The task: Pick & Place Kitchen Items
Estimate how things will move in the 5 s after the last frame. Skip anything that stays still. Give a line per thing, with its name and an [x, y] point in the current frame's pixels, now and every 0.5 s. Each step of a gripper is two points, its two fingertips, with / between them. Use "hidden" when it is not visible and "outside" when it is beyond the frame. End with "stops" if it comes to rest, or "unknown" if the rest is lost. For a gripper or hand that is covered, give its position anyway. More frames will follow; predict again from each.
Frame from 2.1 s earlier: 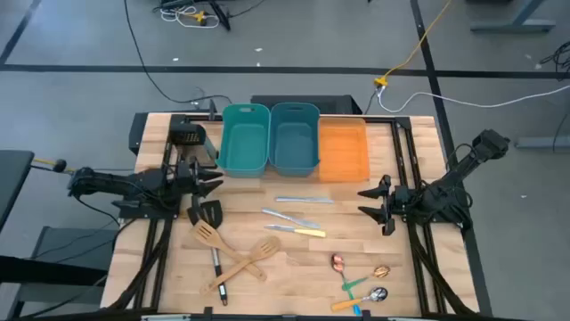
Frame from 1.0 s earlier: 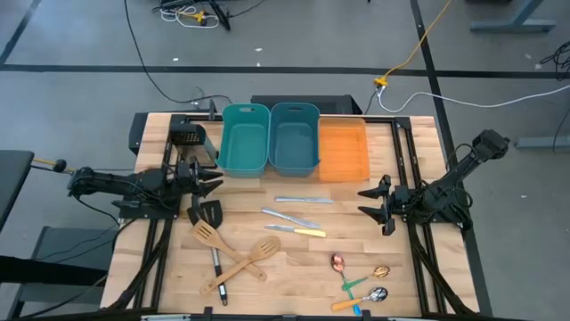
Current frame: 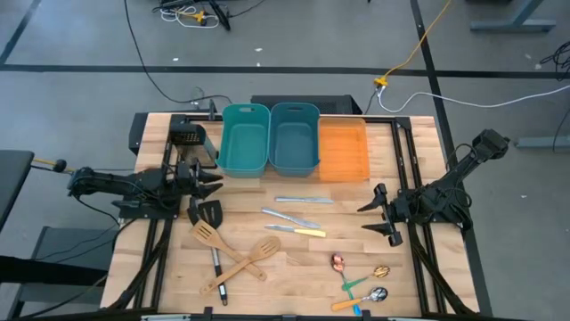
robot's left gripper: [224, 178]/[223, 185] [221, 199]/[219, 205] [224, 233]/[222, 238] [216, 238]/[215, 243] [218, 239]/[216, 244] [226, 243]/[223, 252] [236, 248]/[235, 262] [242, 251]/[245, 264] [249, 254]/[251, 266] stops
robot's right gripper: [362, 227]/[358, 211] [365, 224]/[360, 208] [370, 219]/[363, 204] [370, 219]/[364, 204] [369, 217]/[363, 203] [366, 209]/[362, 194] stops

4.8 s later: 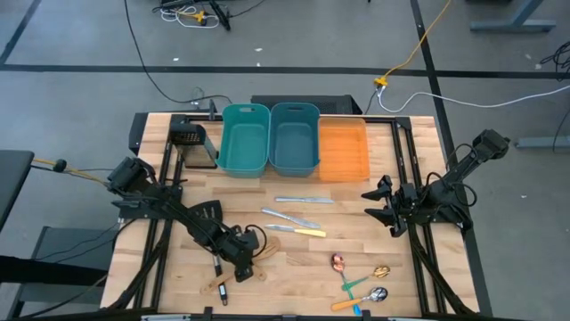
wooden slotted spoon: [242, 264] [244, 259] [243, 259] [237, 245] [233, 226] [228, 199] [223, 172] [212, 144] [215, 121] [226, 115] [237, 114]
robot's left gripper: [250, 254]/[253, 264] [249, 254]/[251, 260] [250, 253]/[251, 258] [251, 243]/[252, 248] [255, 223]/[257, 229] [242, 185]/[245, 191] [225, 165]/[228, 170] [214, 138]/[217, 142] [218, 115]/[222, 118] [229, 105]/[233, 107] [238, 107]/[242, 108]

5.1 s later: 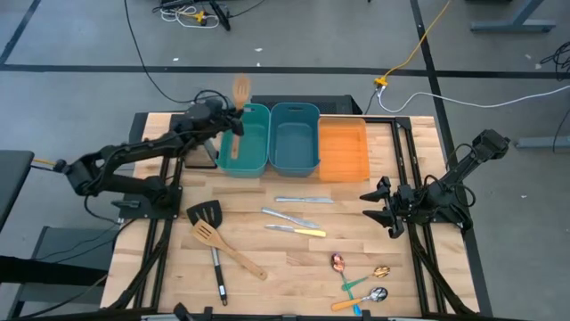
wooden slotted spoon: [239, 116] [241, 119] [249, 134] stops
robot's left gripper: [241, 109]/[244, 110] [243, 113]/[246, 114] [241, 112]/[246, 114] [248, 114]/[252, 116] [250, 117]/[253, 121] [257, 150]/[256, 155] [258, 188]/[256, 195] [252, 210]/[249, 217] [253, 210]/[251, 217] [265, 212]/[263, 219] [266, 210]/[265, 216]

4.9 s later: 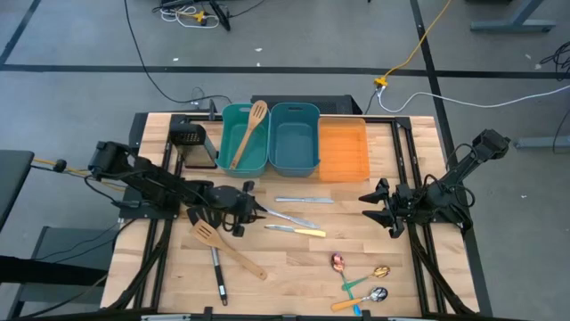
robot's right gripper: [363, 212]/[359, 199] [363, 212]/[359, 199] [359, 210]/[357, 197] [346, 208]/[347, 196] [331, 212]/[334, 200] [321, 213]/[324, 200] stops

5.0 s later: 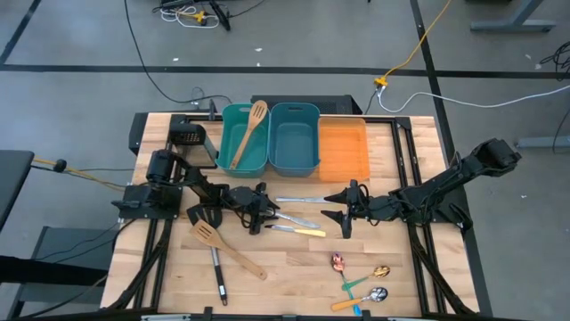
robot's right gripper: [321, 211]/[324, 199] [321, 211]/[324, 199] [320, 212]/[324, 201] [309, 216]/[313, 204] [310, 217]/[314, 206] [308, 222]/[312, 210] [301, 225]/[305, 213] [303, 224]/[306, 212] [303, 223]/[307, 211] [303, 222]/[307, 211] [304, 221]/[306, 217]

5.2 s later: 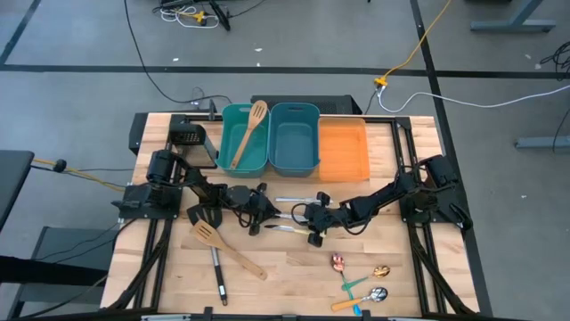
silver table knife: [289, 217] [290, 216] [289, 214] [286, 205] [286, 185] [293, 158] [294, 141] [293, 128] [294, 122] [297, 123] [296, 128]
robot's left gripper: [281, 215]/[281, 219] [283, 210]/[281, 222] [282, 209]/[278, 222] [278, 214]/[273, 227] stops
robot's right gripper: [304, 221]/[305, 217] [303, 221]/[304, 217] [302, 220]/[303, 216] [295, 213]/[297, 208] [298, 193]/[300, 189] [302, 169]/[306, 165] [301, 149]/[305, 147] [297, 137]/[301, 135] [298, 132]/[302, 131] [297, 135]/[302, 134] [296, 139]/[300, 138]

